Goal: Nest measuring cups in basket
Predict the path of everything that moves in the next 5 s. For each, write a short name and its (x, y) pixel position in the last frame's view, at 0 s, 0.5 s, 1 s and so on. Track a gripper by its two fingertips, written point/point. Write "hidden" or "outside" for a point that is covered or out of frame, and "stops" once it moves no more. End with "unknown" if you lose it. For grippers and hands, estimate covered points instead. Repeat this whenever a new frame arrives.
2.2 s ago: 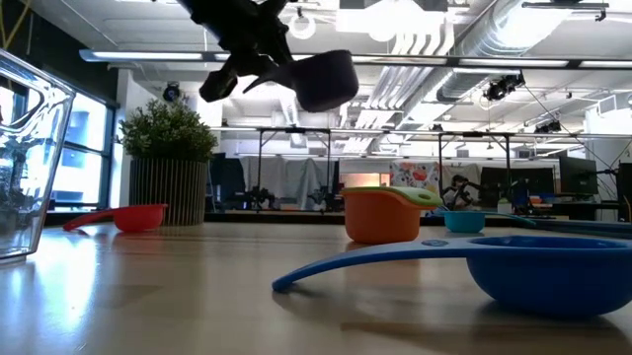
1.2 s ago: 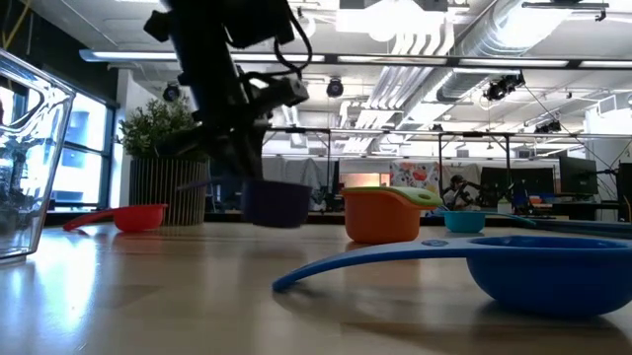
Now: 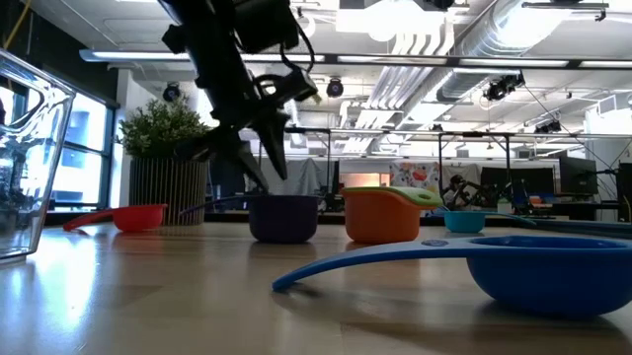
robot's left gripper: (268, 185)/(284, 177) (277, 96)/(287, 83) (243, 5)/outside outside outside outside outside stops
robot's right gripper: outside outside outside outside outside outside (266, 50)/(291, 75) (292, 121)/(324, 139) (275, 144)/(304, 162) (281, 169)/(310, 186) (287, 193)/(316, 210)

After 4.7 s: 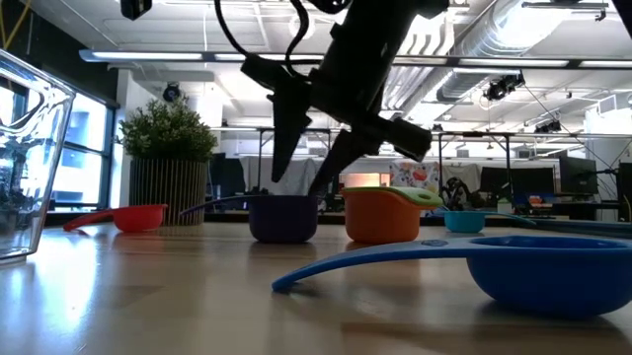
purple measuring cup: (275, 216) (275, 216) (275, 216) (267, 213) (250, 199) (240, 153) (307, 106) (339, 105) (359, 116) (378, 126) (383, 149)
robot's right gripper: (280, 183)/(310, 199) (290, 198)/(319, 213) (293, 201)/(320, 215) (303, 206)/(310, 209) (302, 202)/(302, 203) (278, 151)/(278, 151) (334, 98)/(334, 98) (375, 60)/(375, 60) (413, 90)/(413, 90) (397, 125)/(397, 125) (400, 153)/(400, 153)

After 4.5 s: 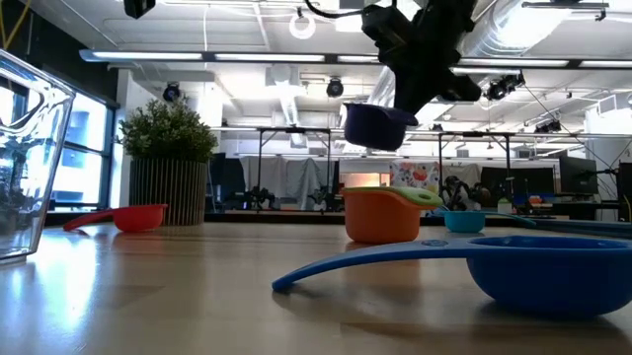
purple measuring cup: (378, 126) (383, 149) (387, 172) (388, 193) (386, 205) stops
robot's left gripper: outside outside (206, 4)/outside stops
robot's right gripper: (397, 125)/(397, 125) (400, 153)/(400, 153) (403, 167)/(403, 167) (401, 172)/(405, 173) (395, 157)/(407, 163) (420, 100)/(434, 112) (548, 78)/(560, 92) outside outside outside outside

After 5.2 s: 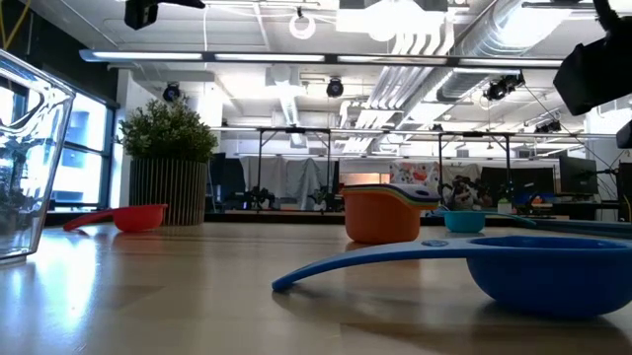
yellow measuring cup: hidden hidden (419, 97) (365, 125) (391, 148) (392, 171) (395, 185) (397, 194) (395, 194) (389, 195) (386, 196)
robot's left gripper: (206, 7)/outside (206, 7)/outside (206, 7)/outside (200, 15)/(202, 2) (193, 24)/(194, 12) stops
robot's right gripper: outside outside (409, 112)/(409, 112) (386, 132)/(386, 132) (421, 152)/(421, 152) (415, 167)/(415, 167) (417, 171)/(421, 172) (417, 170)/(433, 174) (446, 189)/(463, 192) (426, 196)/(444, 200) (419, 192)/(437, 197)

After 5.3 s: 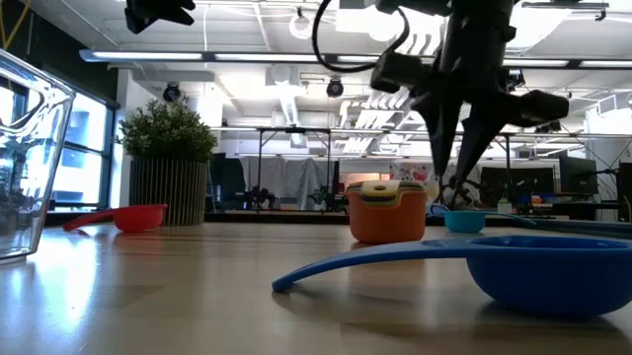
teal measuring cup: (470, 221) (470, 221) (470, 221) (470, 221) (470, 221) (470, 221) (468, 220) (469, 214) (453, 173) (428, 151) (398, 137)
robot's left gripper: (194, 24)/(195, 12) (199, 27)/(203, 16) (199, 32)/(205, 23) stops
robot's right gripper: (441, 177)/(458, 181) (428, 141)/(439, 144) (442, 154)/(447, 157) (458, 175)/(460, 177) (464, 199)/(463, 200) (464, 215)/(463, 215) (462, 215)/(462, 215) (468, 209)/(468, 209) (460, 171)/(460, 171) (444, 152)/(444, 152) (419, 132)/(419, 132)

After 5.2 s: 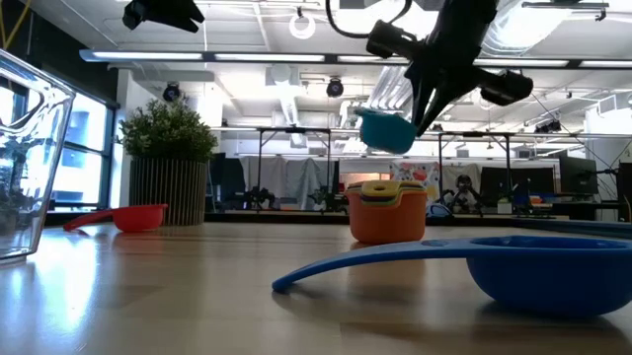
teal measuring cup: (386, 131) (394, 157) (390, 169) (390, 170) (391, 180) (390, 189) stops
robot's left gripper: (200, 31)/(204, 23) (197, 34)/(202, 27) (197, 34)/(202, 27) (197, 34)/(202, 27) (198, 33)/(202, 26) (197, 34)/(202, 27) (197, 34)/(202, 26) (197, 34)/(202, 27) (197, 34)/(201, 27) (161, 63)/(164, 56) (138, 112)/(143, 106)
robot's right gripper: (415, 137)/(415, 137) (422, 161)/(422, 161) (419, 169)/(419, 169) (418, 169)/(418, 169) (419, 170)/(420, 170) (409, 167)/(422, 171) (428, 154)/(444, 159) (423, 205)/(442, 210) (415, 209)/(433, 214) (416, 154)/(430, 160) (413, 94)/(422, 100)

